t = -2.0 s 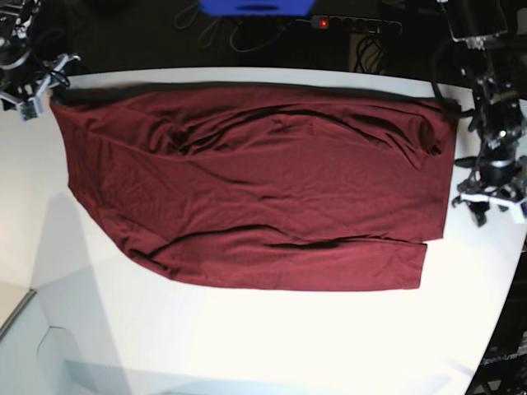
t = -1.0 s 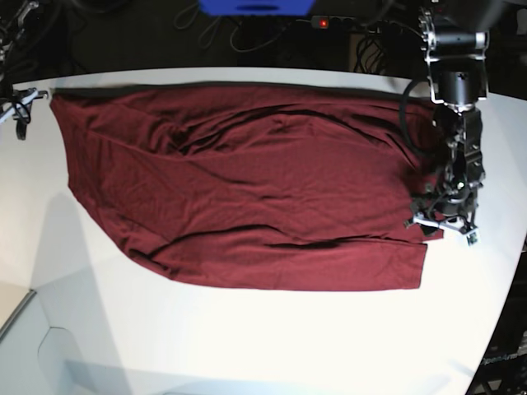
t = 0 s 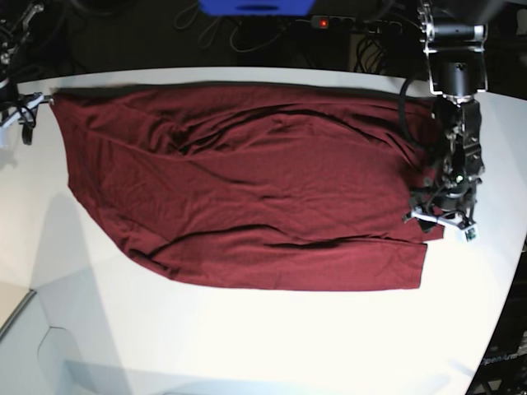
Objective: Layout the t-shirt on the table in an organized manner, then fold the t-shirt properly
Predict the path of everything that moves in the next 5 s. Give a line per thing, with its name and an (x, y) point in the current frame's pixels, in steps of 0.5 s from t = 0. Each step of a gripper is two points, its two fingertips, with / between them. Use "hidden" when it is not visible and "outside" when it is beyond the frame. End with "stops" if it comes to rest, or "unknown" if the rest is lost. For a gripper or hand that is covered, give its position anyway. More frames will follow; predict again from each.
robot's left gripper: (443, 223)/(422, 232) (425, 226)/(406, 233) (422, 227)/(419, 228) (450, 232)/(429, 241) (447, 219)/(427, 228) (438, 226)/(437, 226) (439, 255)/(439, 255) (430, 191)/(429, 191) (449, 177)/(419, 184) (467, 169)/(451, 175) (451, 165)/(450, 166)

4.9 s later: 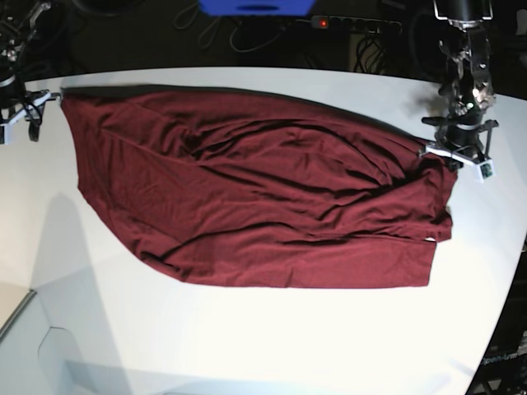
dark red long-sleeve t-shirt: (259, 188) (268, 181) stops
robot's left gripper: (451, 167)/(449, 167) (461, 125)/(459, 125) (462, 130)/(460, 131) (505, 166)/(484, 176) (454, 208)/(435, 218) (457, 208)/(437, 217) (457, 210)/(437, 218) (446, 206)/(426, 213) (450, 213)/(429, 221) (449, 206)/(429, 213) (458, 205)/(439, 214)

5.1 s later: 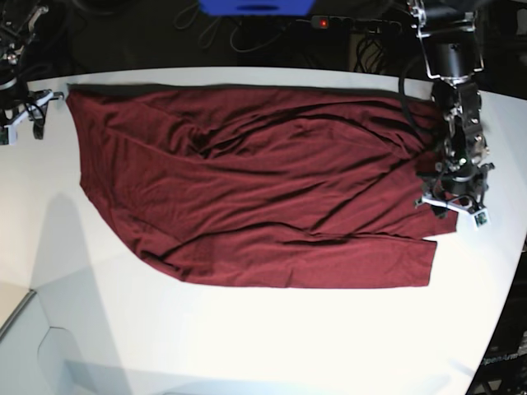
robot's left gripper: (458, 208)/(439, 218) (455, 204)/(439, 212) (454, 205)/(440, 212) (454, 207)/(440, 213) (454, 208)/(440, 214) (454, 208)/(440, 214) (447, 211)/(447, 211) (451, 210)/(445, 213) stops

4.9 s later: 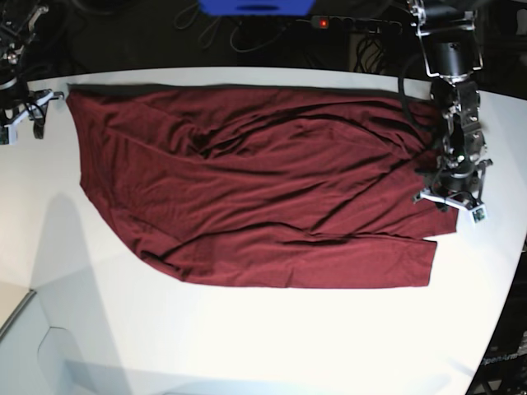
dark red long-sleeve t-shirt: (268, 181) (268, 181) (268, 182) (268, 183) (268, 183) (267, 183) (266, 185) (261, 186) (261, 178) (261, 170) (259, 165)
robot's left gripper: (453, 206)/(440, 212) (447, 209)/(446, 209) (452, 227)/(451, 227) (452, 226)/(451, 226) (451, 217)/(450, 217) (451, 218)/(450, 218) (458, 240)/(458, 240) (459, 239)/(458, 240) (457, 215)/(456, 216) (463, 193)/(462, 193) (456, 168)/(455, 168)
robot's right gripper: (40, 138)/(18, 140) (40, 138)/(18, 140) (40, 139)/(18, 140) (50, 167)/(27, 170) (109, 223)/(87, 226) (120, 223)/(101, 224) (77, 228)/(76, 228) (63, 216)/(62, 216) (62, 192)/(61, 193) (55, 179)/(54, 179) (67, 150)/(66, 150)

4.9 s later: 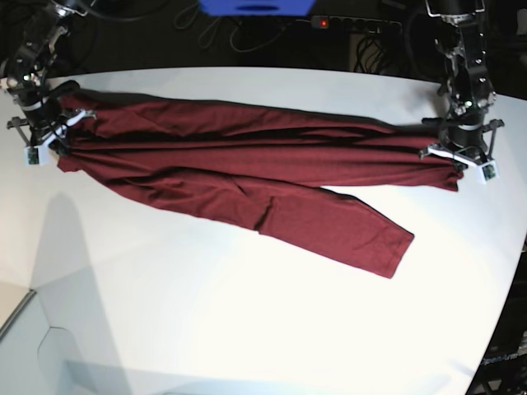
dark red long-sleeve t-shirt: (259, 165) (259, 165) (259, 165) (259, 165) (259, 165) (258, 164) (254, 162) (250, 159) (250, 156) stops
robot's left gripper: (457, 171)/(456, 171) (461, 162)/(441, 170) (462, 162)/(440, 171) (459, 162)/(437, 171) (459, 161)/(437, 170) (459, 162)/(437, 171) (459, 163)/(437, 172) (459, 171)/(437, 180) (463, 183)/(441, 192) (471, 209)/(441, 223) (364, 254)/(327, 266)
robot's right gripper: (66, 154)/(65, 154) (61, 147)/(45, 149) (114, 199)/(87, 207) (228, 227)/(205, 238) (255, 222)/(234, 232) (250, 221)/(248, 221) (235, 223)/(234, 224) (258, 190)/(256, 191) (290, 135)/(289, 136) (283, 126)/(282, 127) (279, 124)/(279, 125)

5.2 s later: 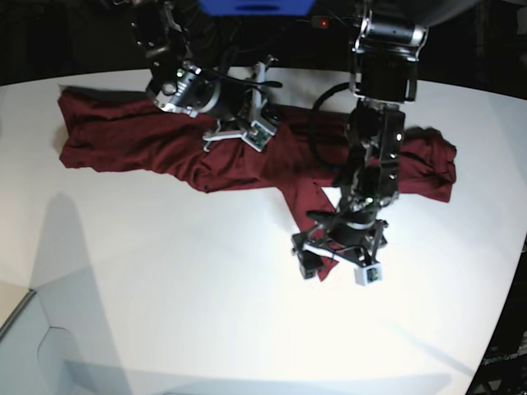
robot's left gripper: (342, 266)/(304, 276) (320, 265)/(283, 271) (321, 262)/(321, 262) (400, 268)/(399, 268) (445, 204)/(445, 204) (447, 187)/(440, 192) (472, 170)/(456, 184) (472, 179)/(446, 203) (471, 181)/(432, 196) (466, 173)/(427, 186) (447, 178)/(413, 186)
robot's right gripper: (279, 123)/(278, 124) (279, 123)/(278, 125) (272, 127)/(271, 128) (272, 132)/(271, 133) (273, 138)/(272, 139) (272, 137)/(271, 138) (274, 144)/(273, 146) (284, 123)/(264, 147) (278, 123)/(259, 148) (278, 123)/(259, 148) (279, 127)/(259, 152)

